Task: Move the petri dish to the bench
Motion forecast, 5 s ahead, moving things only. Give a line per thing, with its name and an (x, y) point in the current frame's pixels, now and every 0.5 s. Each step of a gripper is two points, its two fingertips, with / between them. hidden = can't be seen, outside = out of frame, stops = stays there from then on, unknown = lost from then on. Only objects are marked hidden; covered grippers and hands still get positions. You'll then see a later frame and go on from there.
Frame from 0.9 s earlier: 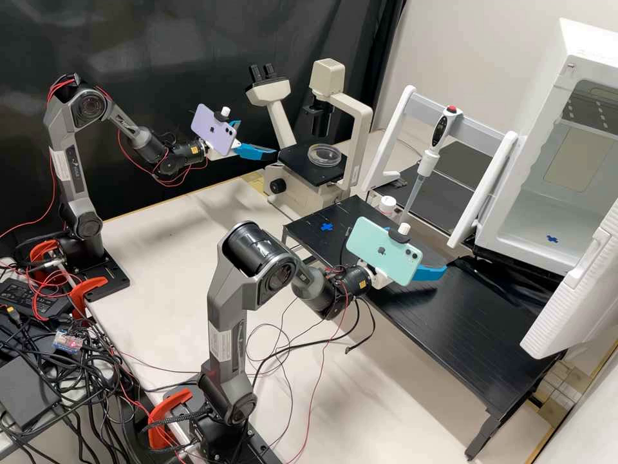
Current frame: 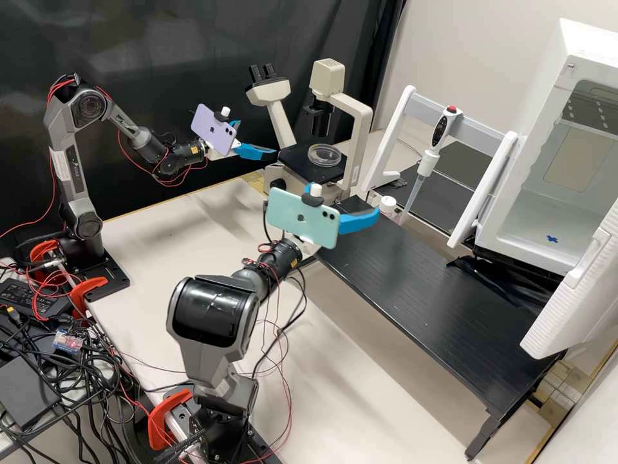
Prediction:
clear petri dish: (324, 155) (324, 155) (324, 155) (324, 155) (324, 155) (324, 155) (325, 155) (326, 154) (326, 154) (316, 156) (308, 152)
robot's right gripper: (378, 215)/(316, 187) (344, 161)/(282, 150) (330, 135)/(271, 134) (336, 134)/(280, 133) (346, 148)/(293, 142) (344, 158)/(311, 152) (341, 163)/(309, 157) (342, 167)/(310, 160) (342, 167)/(310, 161) (333, 165)/(298, 159) (322, 154)/(286, 149)

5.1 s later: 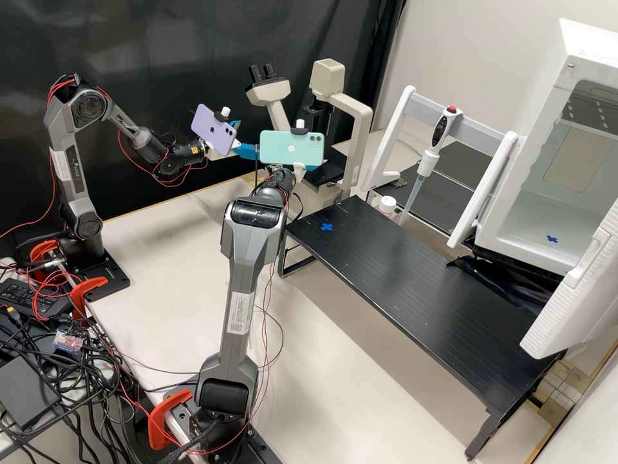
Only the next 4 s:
clear petri dish: (307, 151) (313, 154) (324, 174) (334, 205) (328, 215) (333, 220) (328, 223) stops
robot's right gripper: (322, 153)/(286, 148) (327, 148)/(291, 143) (343, 173)/(306, 168) (353, 211)/(315, 200) (345, 218)/(307, 207) (352, 225)/(314, 212) (354, 227)/(294, 210) (360, 226)/(299, 205) (370, 213)/(301, 176)

